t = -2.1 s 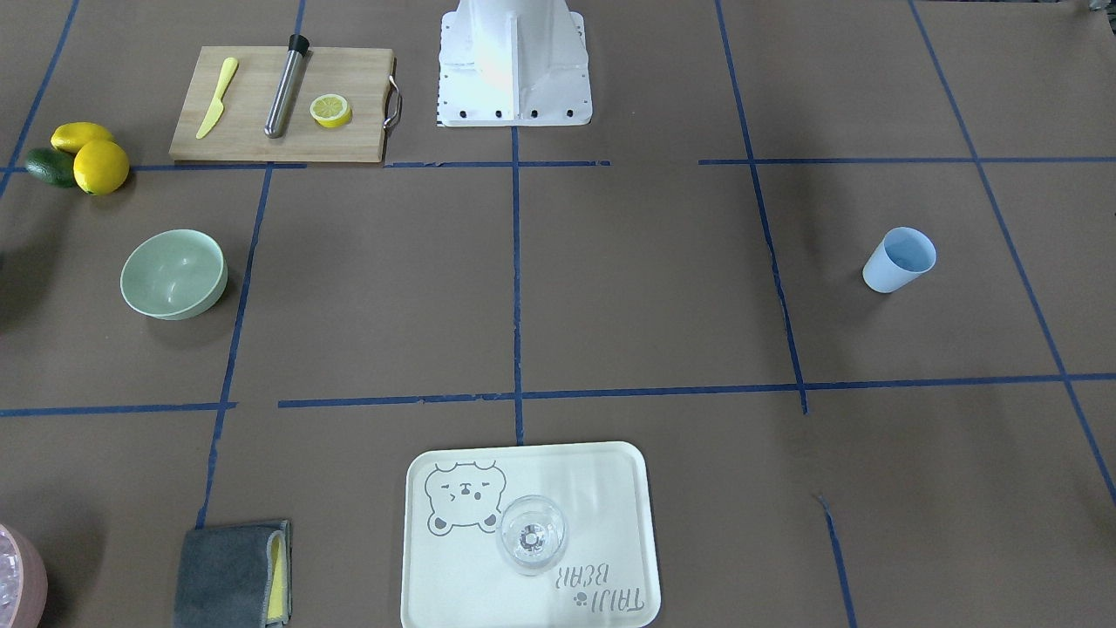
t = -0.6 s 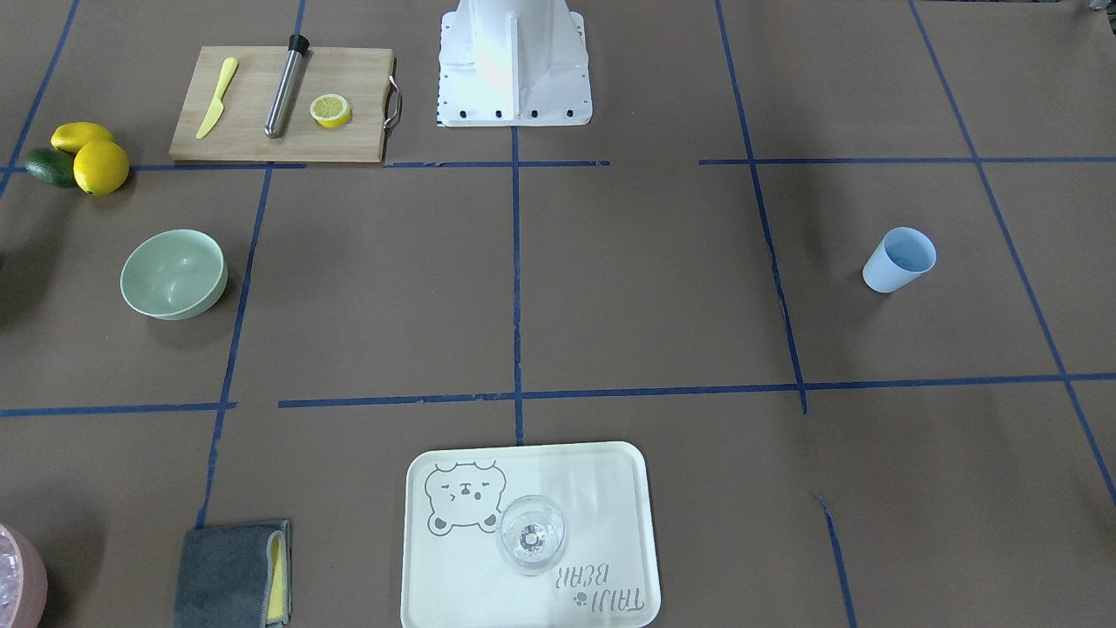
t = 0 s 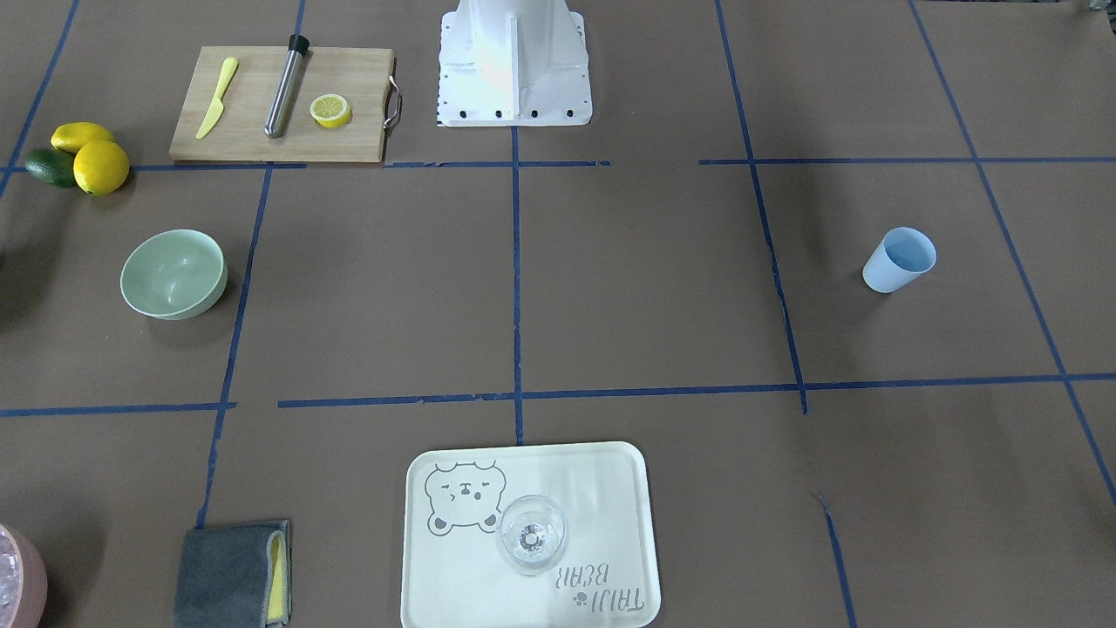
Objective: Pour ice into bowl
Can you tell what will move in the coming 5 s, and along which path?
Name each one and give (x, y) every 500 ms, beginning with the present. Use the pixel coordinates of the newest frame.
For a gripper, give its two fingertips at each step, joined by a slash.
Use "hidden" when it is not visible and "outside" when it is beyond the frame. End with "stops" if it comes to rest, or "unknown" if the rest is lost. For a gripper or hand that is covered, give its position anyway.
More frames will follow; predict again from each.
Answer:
green bowl: (174, 274) (174, 274) (174, 274) (176, 274) (178, 274) (216, 261) (278, 246) (413, 233) (520, 246) (571, 269) (576, 270)
robot's right gripper: outside outside (123, 275)/(55, 292) (160, 275)/(98, 287) (148, 283)/(121, 288) (151, 278)/(148, 279) (230, 260)/(227, 261) (377, 239)/(374, 240) (497, 260)/(494, 260) (535, 275)/(533, 275) (542, 277)/(527, 277)

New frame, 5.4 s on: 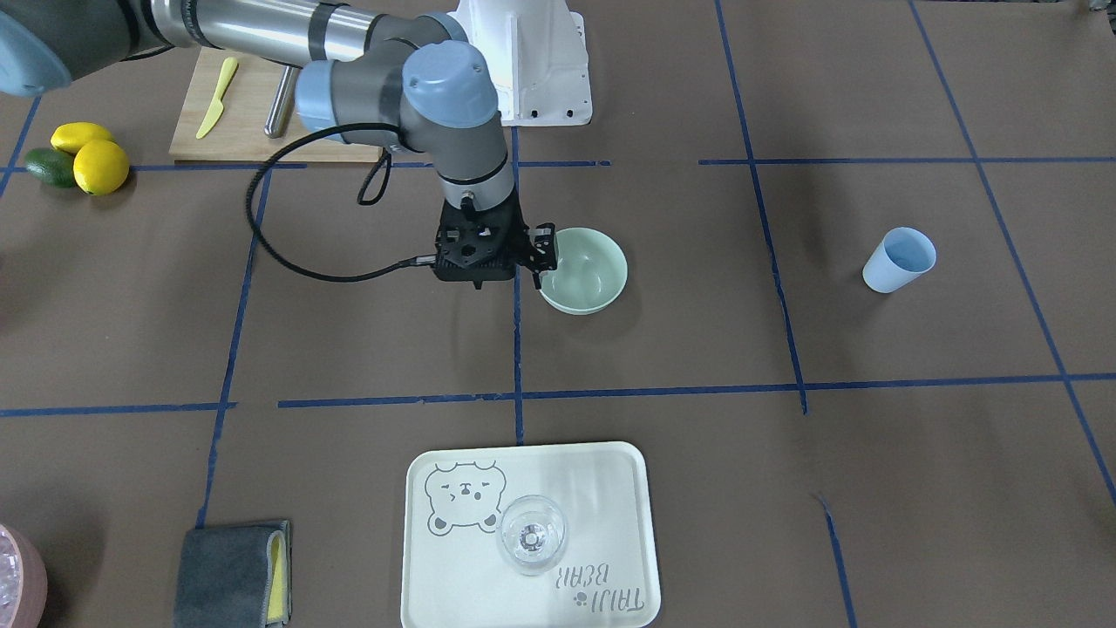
robot's left gripper: outside outside outside outside (1111, 272)/(1034, 245) (1053, 255)/(981, 237) (974, 247)/(911, 234) (951, 242)/(891, 234) (944, 240)/(885, 233) (926, 252)/(868, 246) (914, 262)/(858, 257)
robot's right gripper: (529, 289)/(477, 290) (301, 297)/(220, 310) outside outside outside outside stops

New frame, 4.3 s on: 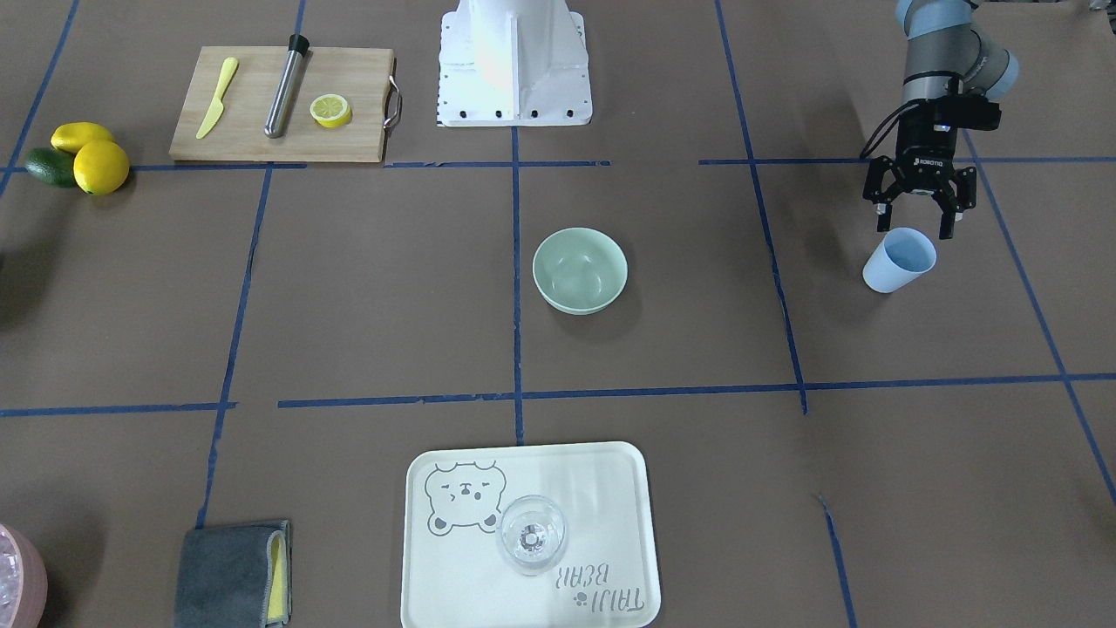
light blue cup: (898, 260) (898, 260) (898, 260) (898, 260) (897, 261) (894, 263) (891, 264) (868, 265) (824, 267) (743, 277) (681, 281)
ice cubes: hidden hidden hidden hidden hidden hidden (889, 274) (868, 274) (842, 274) hidden hidden
robot's left gripper: (938, 244)/(879, 238) (913, 260)/(857, 255) (920, 265)/(863, 261) (920, 270)/(864, 266) (923, 282)/(867, 279) (912, 293)/(870, 292) (901, 292)/(859, 289) (876, 297)/(828, 289) (793, 305)/(746, 296) (728, 314)/(687, 307) (693, 316)/(665, 313)

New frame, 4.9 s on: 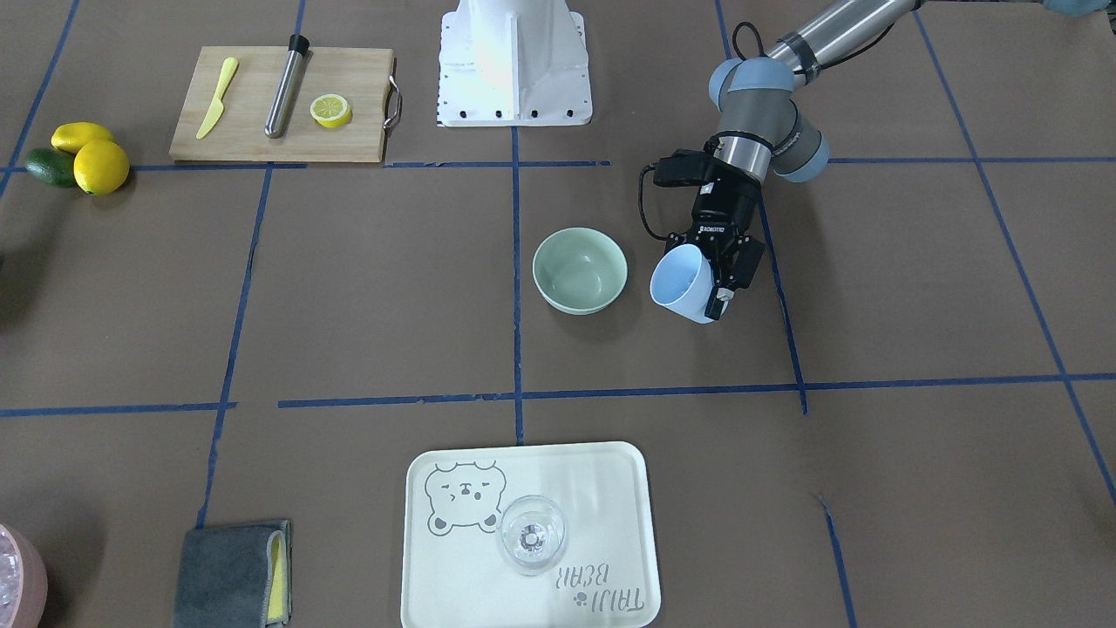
light blue cup: (685, 284) (669, 272) (653, 260) (641, 250) (645, 244) (645, 243) (647, 240) (674, 264) (746, 283) (848, 278) (948, 272)
robot's left gripper: (701, 318)/(669, 313) (666, 303)/(650, 304) (646, 277)/(647, 287) (641, 267)/(652, 280) (641, 260)/(659, 275) (641, 258)/(661, 274) (644, 251)/(659, 269) (665, 285)/(654, 293) (770, 332)/(729, 318) (864, 312)/(814, 297) (957, 304)/(908, 301)

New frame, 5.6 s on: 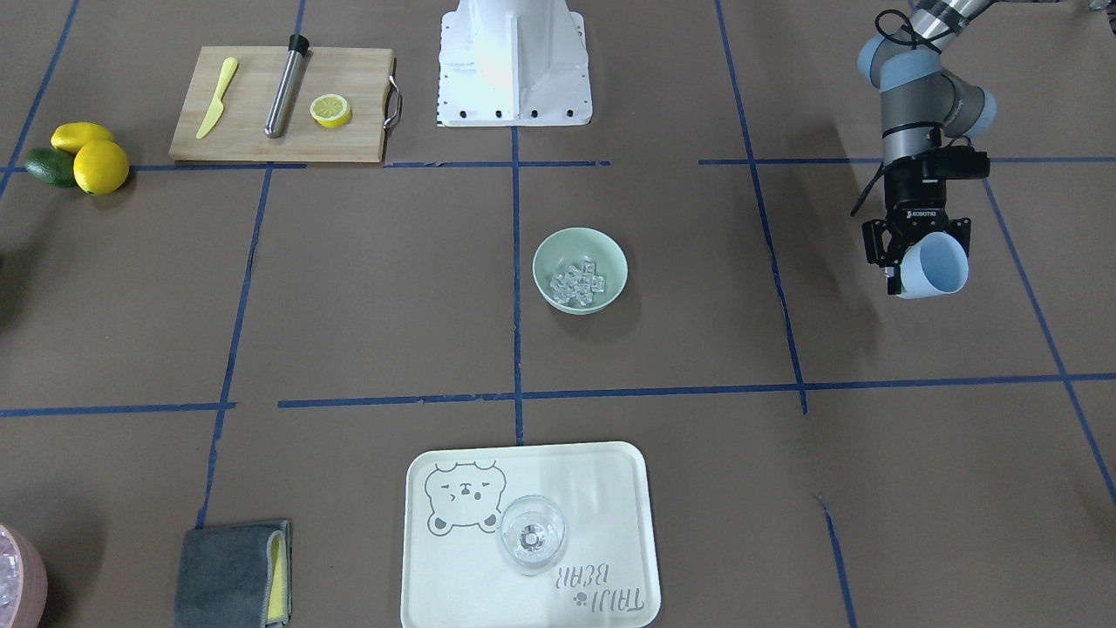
light blue cup: (929, 267) (920, 265) (912, 263) (907, 262) (902, 260) (899, 258) (896, 256) stops
robot's left gripper: (941, 295)/(897, 296) (927, 291)/(884, 292) (924, 291)/(881, 292) (924, 291)/(881, 292) (916, 287)/(874, 288) (912, 281)/(865, 282) (920, 275)/(863, 276) (932, 269)/(874, 269) (937, 265)/(880, 262) (935, 252)/(873, 245) (945, 266)/(877, 255)

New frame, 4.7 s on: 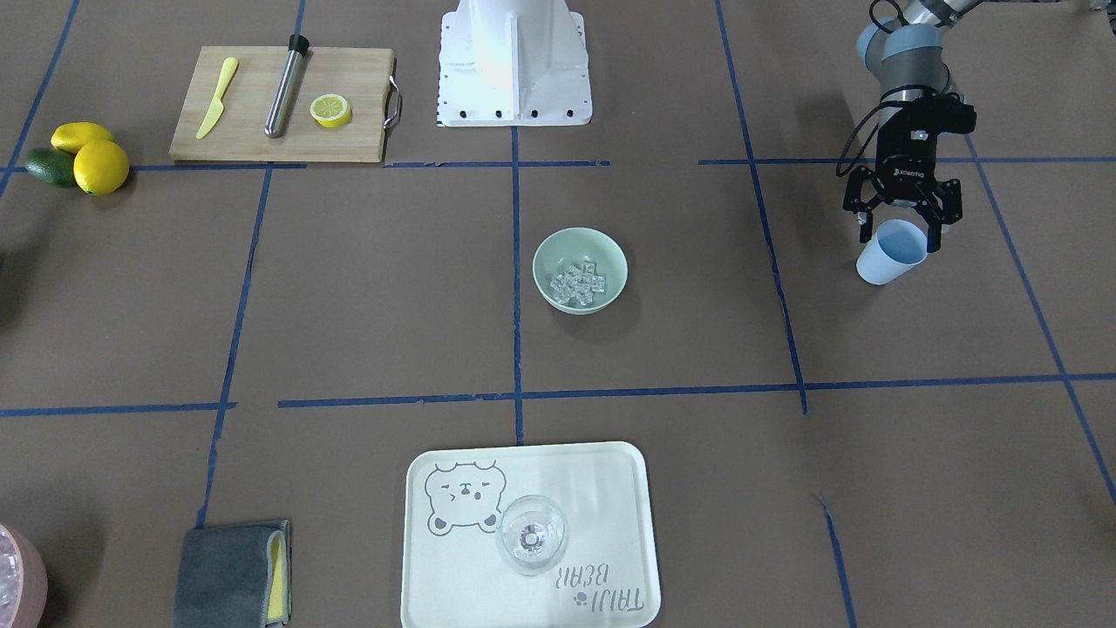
robot's left gripper: (931, 252)/(867, 243) (975, 284)/(902, 272) (1079, 324)/(988, 311) outside outside outside outside outside stops
robot's right gripper: outside outside outside outside outside outside outside (35, 191)/outside (341, 202)/(276, 233) (519, 244)/(456, 260) (577, 280)/(517, 285)

